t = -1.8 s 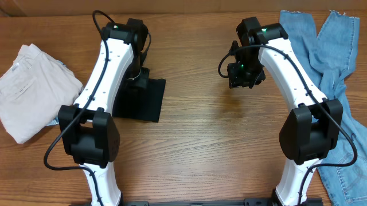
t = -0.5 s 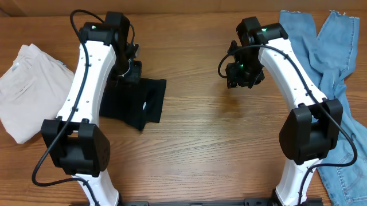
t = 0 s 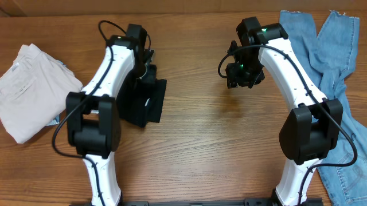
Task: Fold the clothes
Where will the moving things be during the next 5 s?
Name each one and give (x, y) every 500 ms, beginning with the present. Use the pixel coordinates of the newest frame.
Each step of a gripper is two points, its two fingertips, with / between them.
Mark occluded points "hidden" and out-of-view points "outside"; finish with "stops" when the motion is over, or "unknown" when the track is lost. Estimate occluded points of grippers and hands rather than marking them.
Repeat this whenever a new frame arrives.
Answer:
black folded garment: (140, 101) (142, 104) (136, 102) (130, 100) (133, 102) (151, 95) (157, 93) (157, 93) (158, 89) (160, 72) (161, 73)
robot's left gripper: (147, 83)/(149, 83) (154, 88)/(156, 88) (122, 43)/(129, 43) (106, 84)/(112, 83) (109, 102)/(112, 102) (108, 108)/(109, 108) (117, 58)/(133, 60) (142, 75)/(156, 79) (152, 78)/(152, 78) (142, 52)/(153, 55) (141, 58)/(154, 60)
robot's right gripper: (230, 89)/(242, 87) (230, 89)/(242, 87) (196, 94)/(206, 90) (139, 112)/(147, 105) (143, 122)/(151, 116) (175, 96)/(186, 89) (189, 60)/(206, 51) (232, 46)/(251, 42) stops

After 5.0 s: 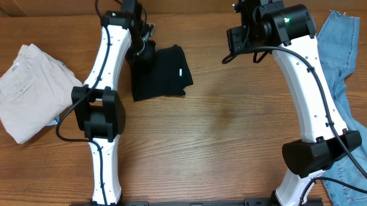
black folded garment: (161, 73) (161, 73) (162, 72) (161, 79) (158, 93) (156, 106) (156, 106) (151, 104) (128, 89) (104, 74) (60, 80)
robot's left gripper: (141, 58)/(154, 60) (148, 62)/(152, 62) (159, 57)/(167, 56) (161, 67)/(171, 66) (154, 97)/(159, 96) (145, 73)/(163, 80) (156, 81)/(170, 93) (165, 94)/(165, 94) (146, 76)/(147, 76) (98, 53)/(99, 53) (30, 61)/(31, 60)
robot's right gripper: (233, 47)/(253, 43) (233, 48)/(253, 45) (232, 50)/(252, 46) (232, 50)/(252, 46) (232, 51)/(252, 47) (232, 51)/(252, 47) (233, 51)/(252, 47) (233, 52)/(252, 48) (233, 52)/(252, 48) (240, 51)/(259, 48) (243, 52)/(262, 49)

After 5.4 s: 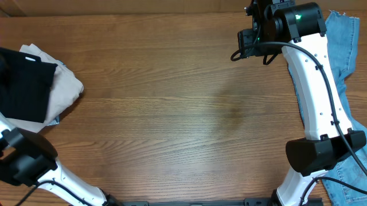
black folded garment: (24, 85) (24, 92) (19, 96) stops
robot's left gripper: (3, 70)/(4, 70) outside/(16, 71) outside/(2, 56) (59, 31)/(95, 31) (67, 64)/(103, 62) (62, 99)/(103, 99) (81, 127)/(117, 127) stops
robot's right gripper: (243, 52)/(262, 49) (243, 52)/(262, 49) (239, 44)/(261, 41) (236, 27)/(264, 27) (268, 38)/(298, 41) (277, 91)/(312, 94) (273, 120)/(307, 123) (273, 106)/(307, 106) (266, 111)/(298, 108) (259, 117)/(289, 114) (258, 118)/(288, 114)

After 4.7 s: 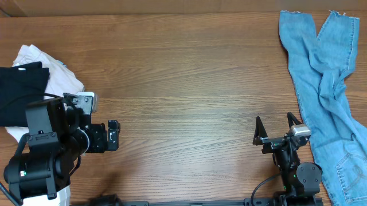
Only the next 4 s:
robot's left gripper: (83, 126)/(118, 125) (83, 126)/(118, 125) (82, 123)/(117, 122) (97, 123)/(130, 127) (93, 116)/(126, 118) (97, 121)/(128, 121) stops

